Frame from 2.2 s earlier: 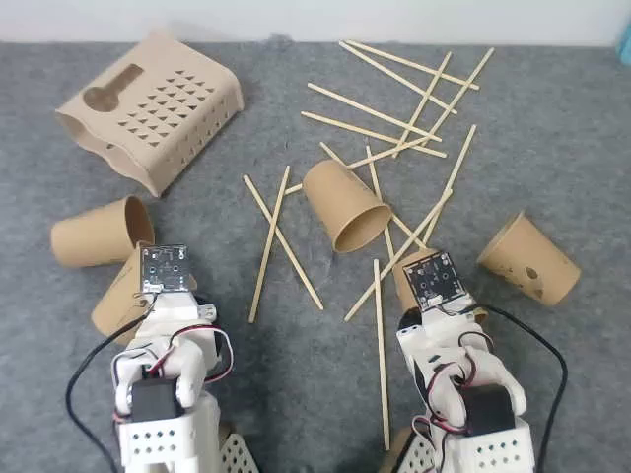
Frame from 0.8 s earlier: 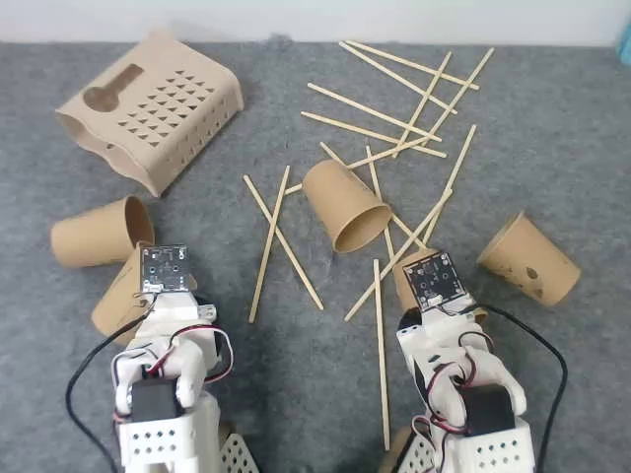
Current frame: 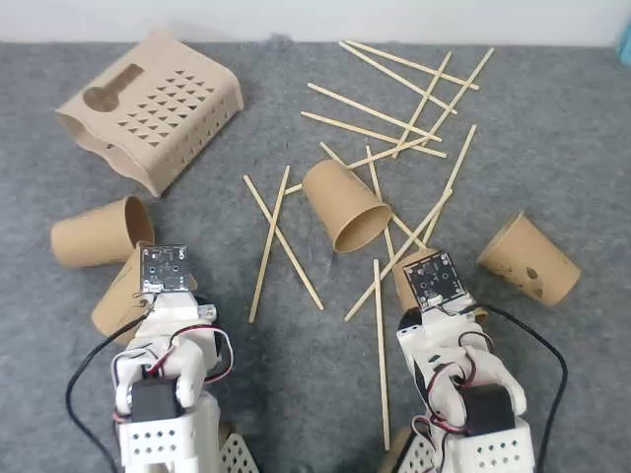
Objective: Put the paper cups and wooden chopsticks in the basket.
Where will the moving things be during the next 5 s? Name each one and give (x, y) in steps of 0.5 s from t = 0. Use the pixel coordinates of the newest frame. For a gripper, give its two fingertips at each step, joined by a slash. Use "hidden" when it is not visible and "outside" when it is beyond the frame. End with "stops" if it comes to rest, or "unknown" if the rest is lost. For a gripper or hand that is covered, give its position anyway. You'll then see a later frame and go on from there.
beige plastic basket: (151, 112) (151, 112) (151, 112) (151, 112) (151, 112) (151, 112) (151, 112) (151, 112) (148, 109) (111, 113) (62, 124)
brown paper cup: (141, 293) (145, 288) (152, 282) (164, 276) stops
brown paper cup: (437, 294) (458, 294) (472, 295) (475, 295) stops
left gripper: (173, 286)/(182, 286) (168, 278)/(177, 277) (163, 268)/(172, 267) (155, 248)/(168, 244) (139, 198)/(172, 189) (136, 165)/(172, 146) (136, 168)/(172, 153) (137, 172)/(172, 161) (141, 169)/(166, 162) (129, 156)/(141, 153) (103, 141)/(115, 137)
right gripper: (420, 295)/(430, 292) (460, 288)/(470, 287) (487, 281)/(497, 282) (493, 277)/(503, 278) stops

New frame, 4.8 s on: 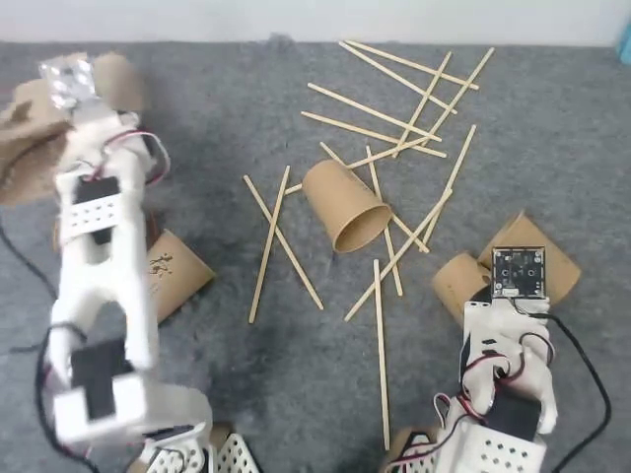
beige plastic basket: (61, 126) (63, 122) (65, 117) (81, 112) (86, 110) stops
brown paper cup: (104, 239) (102, 239) (99, 238) (99, 237) (99, 237) (99, 237) (99, 237) (101, 237) (97, 237) (98, 237) (91, 241)
left gripper: (104, 149)/(115, 145) (102, 129)/(114, 125) (101, 108)/(113, 105) (101, 98)/(134, 87) (52, 104)/(86, 89) (75, 173)/(109, 161) (110, 224)/(147, 216) (132, 229)/(175, 223) (120, 232)/(158, 226) (130, 229)/(139, 227) (125, 234)/(133, 232)

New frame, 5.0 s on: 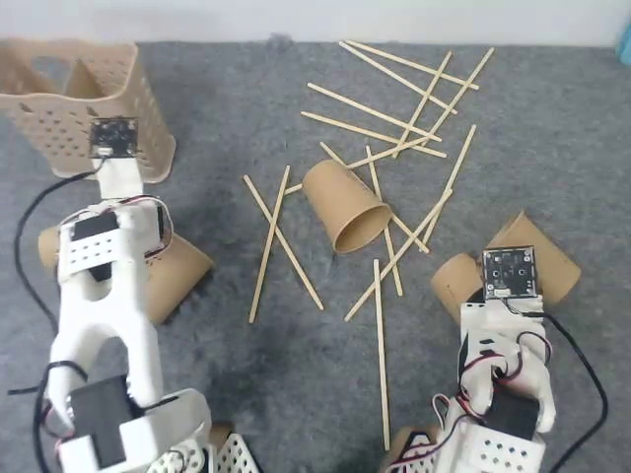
brown paper cup: (91, 241) hidden hidden (2, 246) (3, 246) hidden hidden hidden hidden (51, 66) (71, 63)
left gripper: (125, 234)/(133, 232) (41, 267)/(49, 263) outside outside outside (2, 252)/(14, 234) (0, 256)/(8, 246) (2, 234)/(7, 228) (17, 152)/(24, 148) (55, 65)/(63, 61) (85, 68)/(93, 65)

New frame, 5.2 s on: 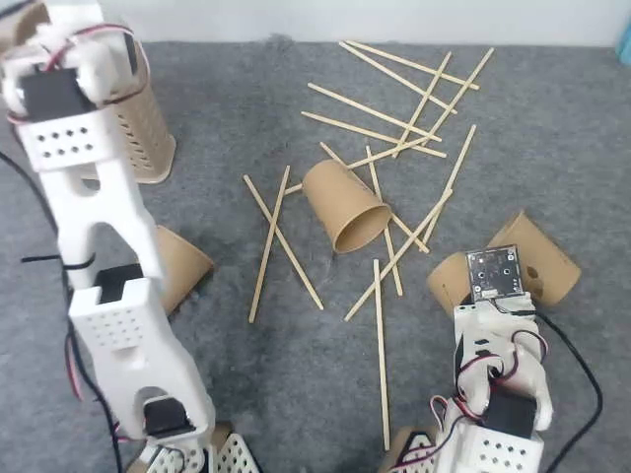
brown paper cup: (79, 61) (90, 74) (99, 84) stops
brown paper cup: (473, 300) (473, 300) (473, 300) (473, 302) (473, 302) (472, 300) (467, 290) (457, 271) (451, 246) stops
left gripper: (97, 69)/(104, 66) (69, 78)/(96, 65) (45, 118)/(78, 96) (99, 259)/(130, 243) (134, 297)/(162, 288) (133, 292)/(161, 285) (135, 292)/(162, 284) (136, 294)/(164, 286) (136, 294)/(164, 286) (136, 294)/(164, 286) (108, 266)/(137, 250)
right gripper: (479, 283)/(489, 283) (479, 283)/(489, 283) (482, 286)/(498, 284) (494, 307)/(529, 298) (492, 345)/(524, 332) (496, 347)/(524, 340) (480, 320)/(504, 316) (454, 287)/(476, 280) (449, 259)/(469, 253) (473, 254)/(498, 248) (483, 283)/(508, 283)

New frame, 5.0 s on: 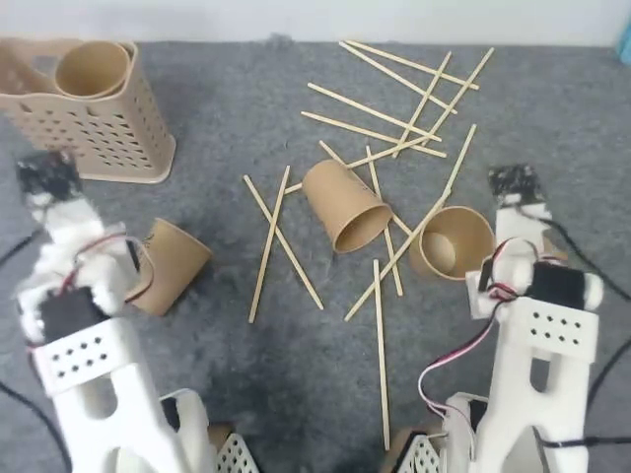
brown paper cup: (165, 266) (165, 266) (161, 268) (141, 281) (121, 303) (113, 313) (108, 319) (108, 319) (90, 310) (67, 233) (51, 148)
left gripper: (108, 266)/(137, 250) (150, 197)/(183, 189) (177, 221)/(209, 215) (146, 262)/(171, 261) (107, 296)/(131, 292) (97, 303)/(123, 294) (83, 309)/(109, 299) (65, 314)/(86, 307) (51, 304)/(60, 299) (34, 235)/(41, 230) (21, 159)/(28, 154)
right gripper: (483, 283)/(508, 283) (479, 305)/(503, 307) (477, 310)/(500, 312) stops

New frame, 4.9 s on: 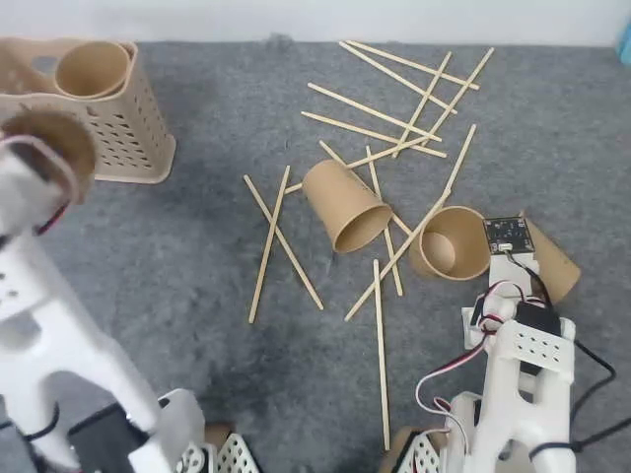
brown paper cup: (49, 158) (58, 111) (66, 64) (71, 51) (85, 65) (94, 73) stops
brown paper cup: (452, 243) (452, 243) (452, 243) (452, 243) (452, 243) (452, 243) (452, 243) (452, 243) (452, 243) (449, 203) (335, 167)
left gripper: (20, 169)/(27, 164) (27, 121)/(34, 116) (35, 74)/(42, 69) (39, 61)/(49, 54) (17, 50)/(34, 32) (21, 88)/(51, 68) (76, 202)/(110, 181) (121, 286)/(152, 268) (138, 310)/(170, 301) stops
right gripper: (476, 311)/(499, 313) (473, 312)/(496, 314) (470, 312)/(493, 314) (469, 312)/(492, 314) (469, 312)/(492, 314) (471, 308)/(495, 310) (484, 280)/(513, 282) (488, 253)/(518, 255) (473, 241)/(497, 245) (480, 204)/(489, 206) (375, 173)/(384, 170)

